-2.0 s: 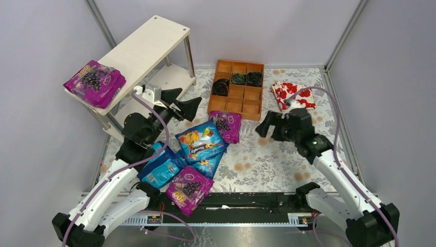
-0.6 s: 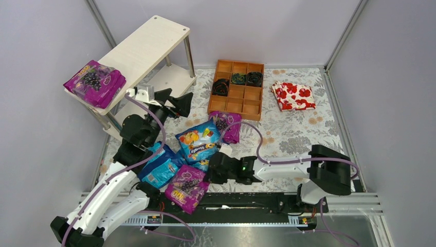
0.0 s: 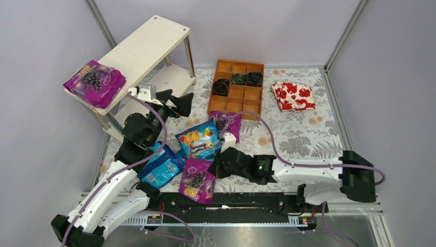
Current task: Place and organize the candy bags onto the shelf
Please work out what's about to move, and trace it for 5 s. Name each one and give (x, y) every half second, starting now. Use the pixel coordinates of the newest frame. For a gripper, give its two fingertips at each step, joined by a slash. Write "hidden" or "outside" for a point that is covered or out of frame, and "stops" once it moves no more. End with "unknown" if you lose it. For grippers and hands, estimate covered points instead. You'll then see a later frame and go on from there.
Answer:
purple grape candy bag: (198, 181) (224, 144) (235, 124) (240, 127) (253, 134) (261, 137) (262, 137) (262, 136) (258, 135) (258, 134) (263, 127)
robot's left gripper: (173, 89)/(192, 92) (180, 91)/(199, 93) (204, 102)/(219, 103) (217, 114)/(230, 113) (218, 114)/(230, 113) (224, 121)/(236, 120) (231, 125)/(242, 126) (233, 124)/(243, 125) (234, 124)/(244, 124) (234, 125)/(244, 125) (238, 126)/(245, 126)
robot's right gripper: (209, 169)/(209, 169) (234, 133)/(234, 133) (250, 116)/(250, 116) (252, 119)/(256, 123) (252, 135)/(269, 138) (265, 134)/(283, 141) (269, 133)/(282, 143) (267, 125)/(275, 135) (266, 127)/(268, 131) (267, 125)/(268, 128) (270, 119)/(270, 120)

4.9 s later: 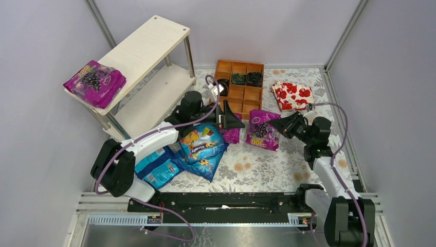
purple grape candy bag: (263, 130) (265, 109) (253, 110) (243, 116) (242, 116) (238, 117) (214, 90) (166, 42) (128, 33) (124, 40) (124, 46)
robot's left gripper: (237, 125)/(245, 125) (238, 119)/(241, 124) (240, 119)/(241, 124) (241, 120)/(240, 123) (242, 120)/(243, 118) (238, 123)/(241, 119) (222, 106)/(224, 102) (159, 34)/(162, 27) (128, 41)/(130, 32) (126, 46)/(129, 37) (124, 51)/(127, 34)
robot's right gripper: (269, 121)/(270, 122) (273, 100)/(273, 101) (260, 101)/(260, 101) (250, 103)/(250, 104) (250, 104)/(250, 104) (249, 105)/(249, 109) (266, 93)/(278, 97) (241, 147)/(254, 146) (243, 143)/(255, 141) stops

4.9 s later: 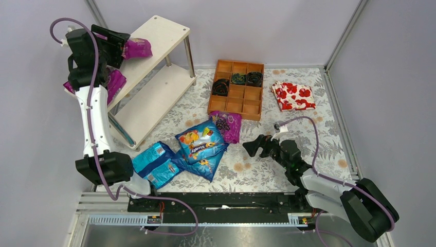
purple grape candy bag: (225, 127) (225, 127) (225, 127) (225, 127) (225, 127) (225, 127) (225, 127) (225, 127) (230, 128) (241, 129) (245, 116)
robot's left gripper: (124, 51)/(127, 34) (116, 47)/(120, 28) (103, 47)/(108, 26) (112, 51)/(120, 32) (215, 85)/(235, 89) (213, 95)/(233, 106) (204, 94)/(224, 104) (205, 94)/(225, 104) (209, 95)/(228, 105) (211, 97)/(230, 106) (216, 98)/(234, 104)
robot's right gripper: (243, 144)/(256, 141) (243, 144)/(256, 142) (243, 144)/(256, 142) (243, 144)/(256, 142) (242, 143)/(255, 142) (236, 135)/(247, 140) (230, 124)/(239, 131) (228, 123)/(235, 128) (235, 125)/(236, 127) (247, 130)/(249, 131) (256, 124)/(258, 125)

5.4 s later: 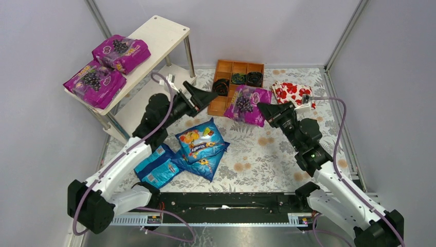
purple grape candy bag: (249, 105) (241, 92) (244, 91) (248, 89) (250, 90) (250, 92) (235, 89) (216, 73) (171, 34) (155, 17) (155, 17)
robot's left gripper: (210, 103)/(218, 95) (233, 117)/(235, 108) (244, 112)/(246, 105) (244, 101)/(246, 96) (249, 97)/(251, 90) (247, 96)/(249, 92) (228, 89)/(232, 84) (207, 66)/(210, 62) (164, 28)/(166, 22) (145, 10)/(146, 3) (145, 17)/(145, 6)
robot's right gripper: (258, 103)/(259, 104) (253, 89)/(253, 90) (260, 89)/(259, 90) (263, 92)/(263, 93) (264, 92)/(264, 93) (267, 95)/(265, 97) (272, 94)/(270, 103) (263, 128)/(275, 135) (256, 139)/(270, 144) stops

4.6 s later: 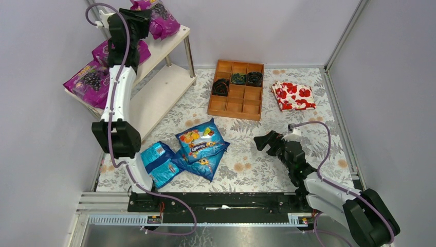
robot's left gripper: (148, 17)/(149, 9) (142, 17)/(142, 3) (133, 13)/outside outside (165, 3)/outside (151, 17)/(161, 9) (166, 3)/(178, 1) (166, 5)/(175, 4) (168, 9)/(168, 9) (163, 22)/(163, 22) outside

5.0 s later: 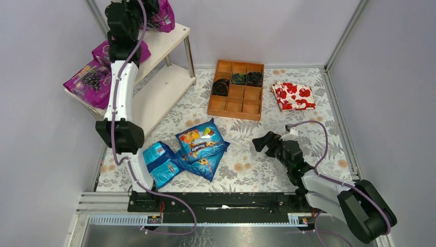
purple grape candy bag: (154, 14) (155, 13) (155, 13) (155, 13) (152, 13) (152, 13) (152, 16) (151, 23) (149, 28) (151, 30) hidden
robot's left gripper: outside (158, 5)/(168, 1) (159, 14)/(168, 3) (153, 6)/outside (157, 11)/(165, 1) (155, 14)/(164, 3) (158, 8)/(159, 8) (151, 24)/(151, 24) (152, 34)/(152, 34) (138, 28)/(148, 21) (161, 27)/(176, 23)

